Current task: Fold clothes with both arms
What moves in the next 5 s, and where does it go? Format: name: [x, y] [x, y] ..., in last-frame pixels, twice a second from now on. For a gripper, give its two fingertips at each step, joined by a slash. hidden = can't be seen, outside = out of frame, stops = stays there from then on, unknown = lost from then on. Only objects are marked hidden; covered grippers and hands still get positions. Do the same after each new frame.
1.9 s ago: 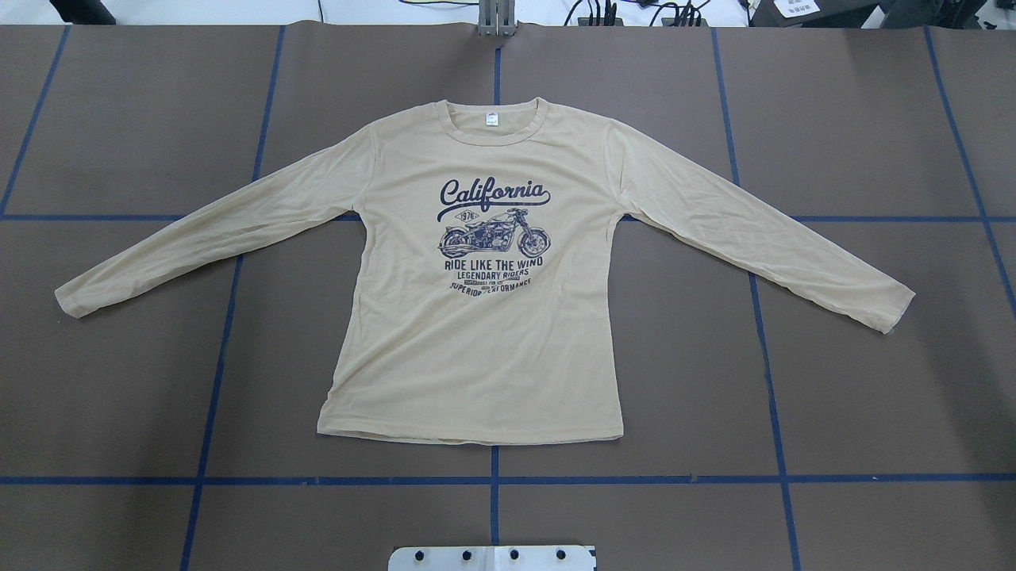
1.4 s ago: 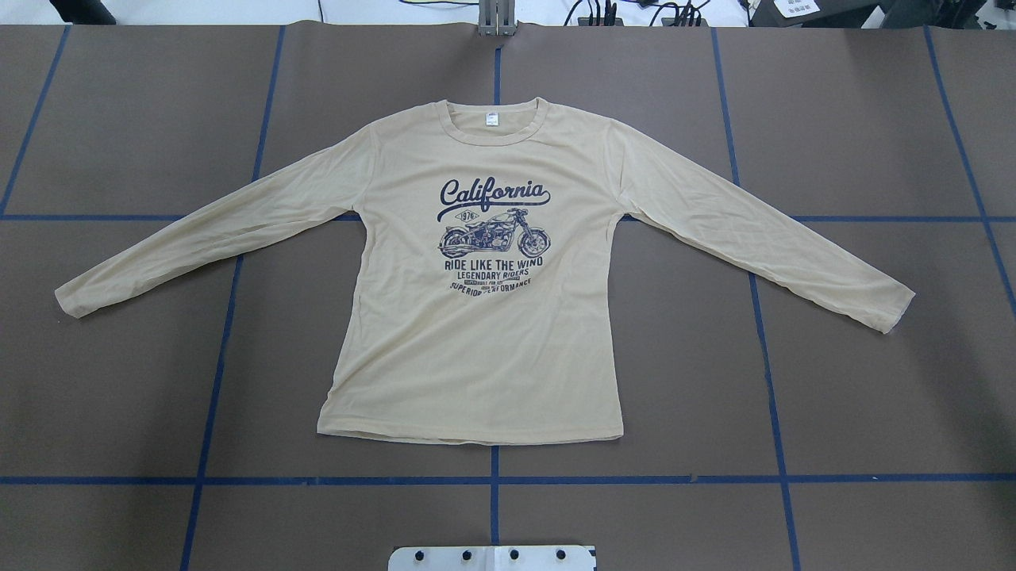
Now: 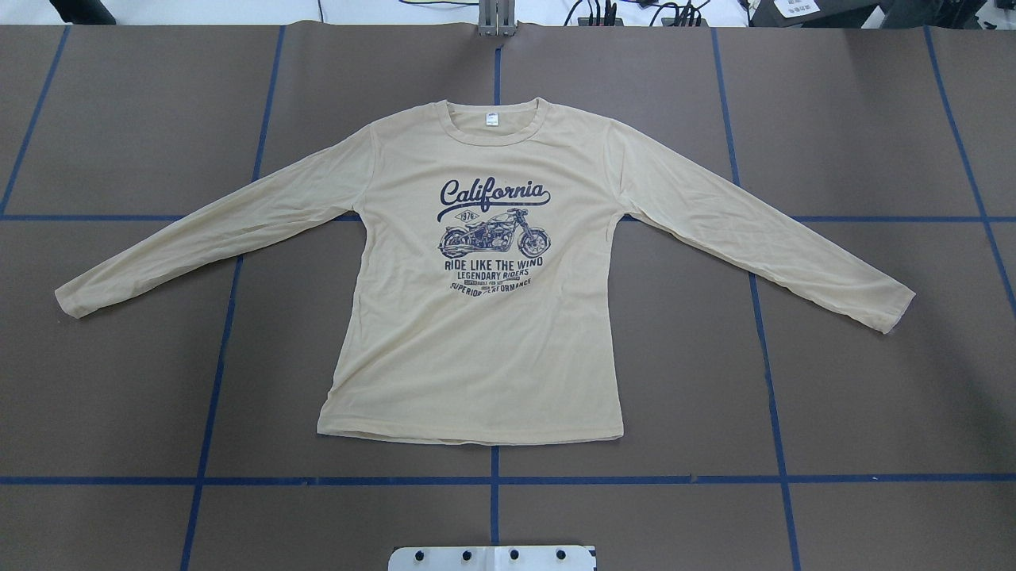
robot's right gripper: outside outside [934, 213]/[992, 209] [898, 245]/[945, 244] [889, 274]/[926, 271] [899, 296]/[928, 293] [890, 297]/[916, 293] [889, 293]/[914, 289] [892, 292]/[918, 288] [892, 294]/[915, 290] [898, 294]/[906, 293]

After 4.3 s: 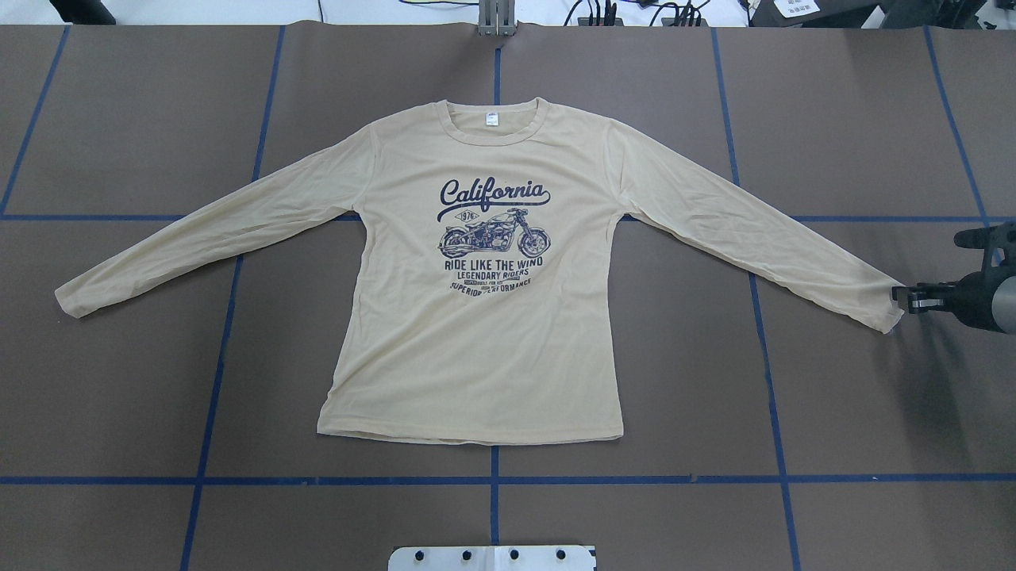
cream long-sleeve shirt: [484, 266] [484, 266] [482, 265] [480, 264] [472, 263] [459, 264] [451, 267] stops
robot's right gripper: [892, 293]/[917, 289] [893, 295]/[912, 292] [896, 285]/[897, 285] [882, 211]/[883, 211] [712, 131]/[714, 131] [523, 113]/[525, 113] [387, 100]/[389, 100] [311, 90]/[334, 100] [262, 60]/[329, 92] [355, 80]/[427, 102] [604, 114]/[679, 116]

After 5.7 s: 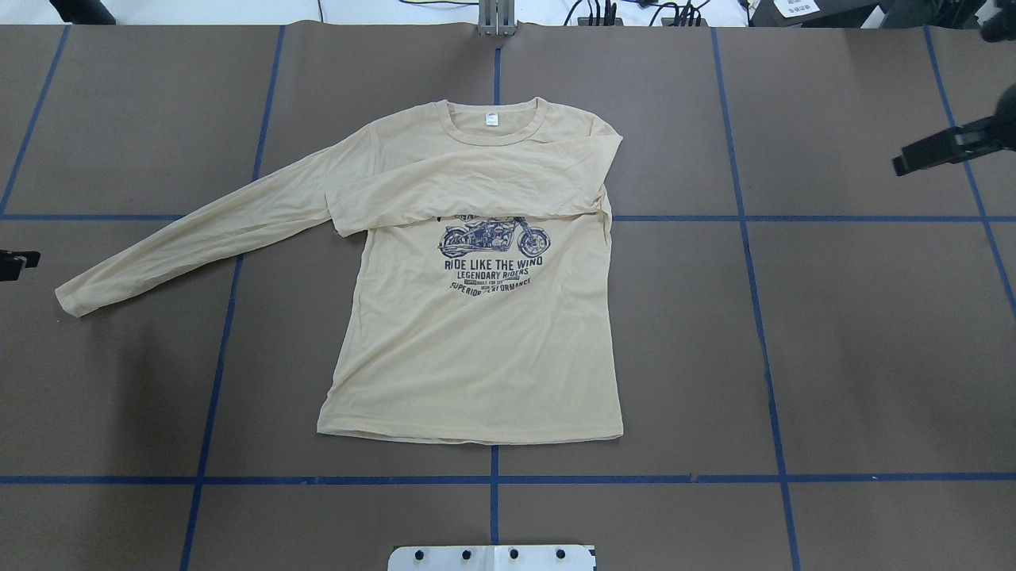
cream long-sleeve shirt: [448, 268] [448, 268] [448, 268] [448, 268] [448, 268] [448, 268] [451, 268] [458, 268] [468, 269] [476, 271] [479, 272]
robot's left gripper: outside/[38, 259] [31, 258]/[80, 285] [54, 278]/[95, 303] [61, 288]/[93, 307] [62, 292]/[90, 309] [79, 299]/[80, 300] [98, 296]/[98, 296] [187, 243]/[187, 243] [336, 169]/[336, 170] [504, 136]/[504, 136] [584, 174]/[585, 174]
robot's right gripper: [896, 168]/[963, 152] [989, 201]/outside stops

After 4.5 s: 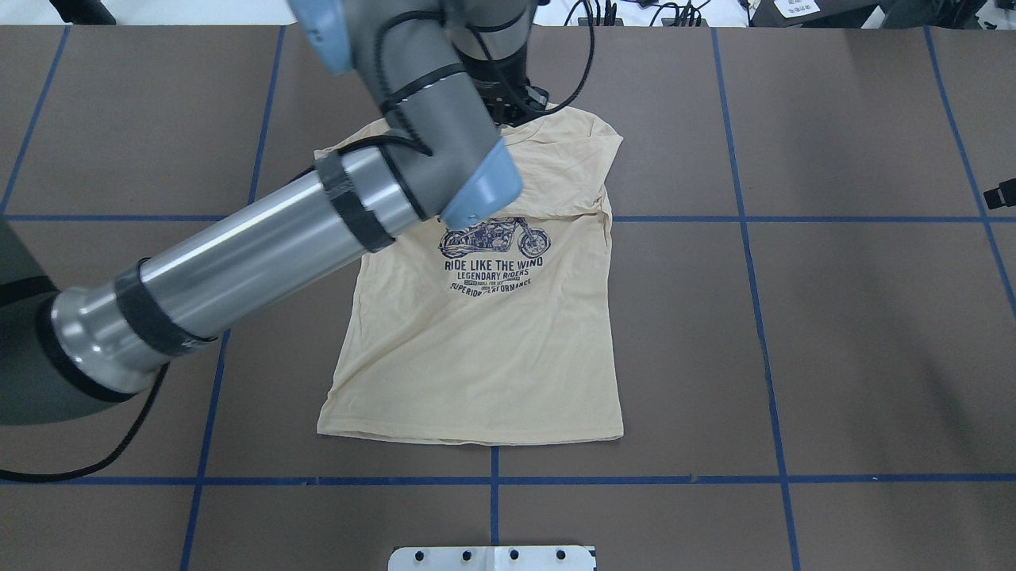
robot's left gripper: [496, 135]/[497, 135] [581, 172]/[582, 172] [588, 188]/[638, 183] [550, 194]/[614, 197] [435, 233]/[495, 243] [317, 286]/[376, 305] [282, 341]/[336, 361] [308, 395]/[342, 406] [317, 413]/[341, 418] stops
robot's right gripper: [989, 200]/outside [988, 200]/outside [988, 200]/outside [930, 193]/[994, 185] [766, 234]/[827, 237] [670, 322]/[734, 329] [628, 384]/[694, 392] stops

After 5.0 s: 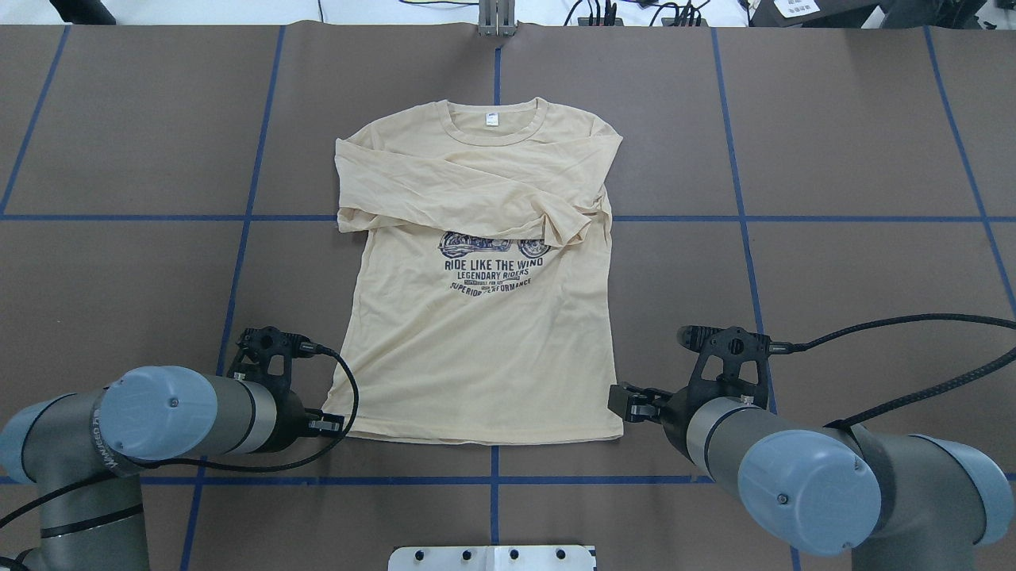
cream long-sleeve shirt: [479, 273] [479, 273] [479, 273] [479, 273] [479, 273] [479, 273] [480, 274] [484, 279] [483, 326] [476, 374] [475, 342]
robot's left gripper: [315, 420]/[340, 424] [321, 425]/[340, 429] [331, 428]/[334, 429] [336, 428]/[336, 429] [336, 428]/[337, 428] [336, 428]/[337, 428] [336, 428]/[337, 428] [341, 427]/[341, 427] [325, 466]/[325, 466] [284, 507]/[284, 507] [326, 390]/[327, 391]
robot's right gripper: [623, 390]/[690, 398] [623, 392]/[690, 400] [623, 395]/[689, 402] [608, 408]/[670, 416] [603, 426]/[635, 431] [603, 424]/[628, 428] [612, 423]/[619, 425] [615, 415]/[615, 415] [662, 437]/[663, 437] [698, 461]/[699, 461] [638, 340]/[639, 340]

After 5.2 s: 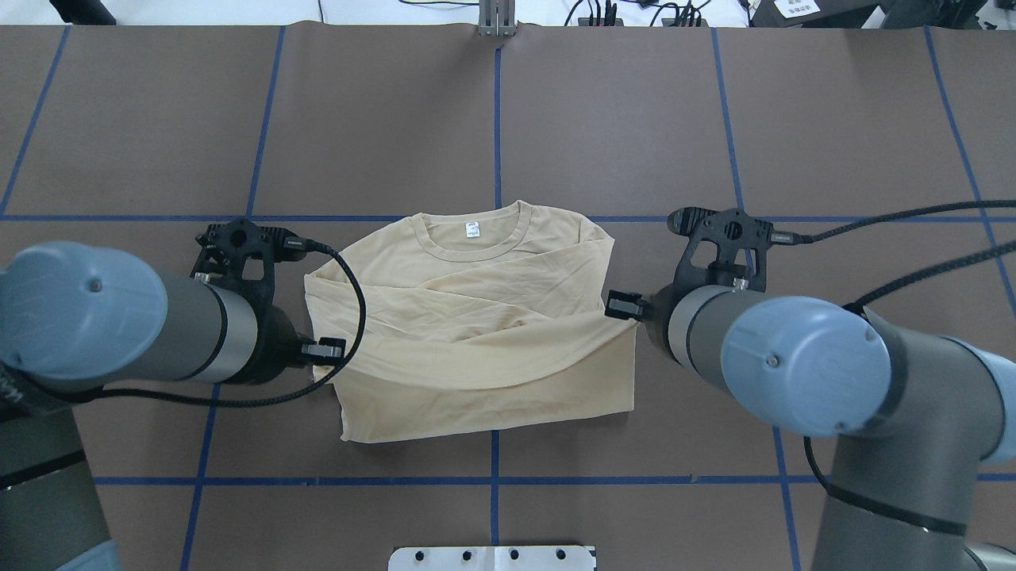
cream long-sleeve shirt: [475, 327] [473, 321] [471, 315] [469, 309] stops
robot's left gripper: [323, 357]/[324, 357] [308, 290]/[309, 290] [326, 269]/[327, 269] [326, 248]/[326, 248] [319, 231]/[320, 232] [311, 223]/[337, 229] [272, 252]/[330, 266] [293, 337]/[344, 343] [321, 379]/[357, 382] [328, 392]/[362, 396] [336, 394]/[358, 396]
robot's right gripper: [639, 306]/[640, 306] [631, 249]/[632, 250] [605, 230]/[606, 230] [595, 210]/[596, 210] [604, 197]/[605, 197] [593, 188]/[626, 192] [621, 191]/[683, 195] [692, 202]/[752, 200] [704, 202]/[763, 200] stops

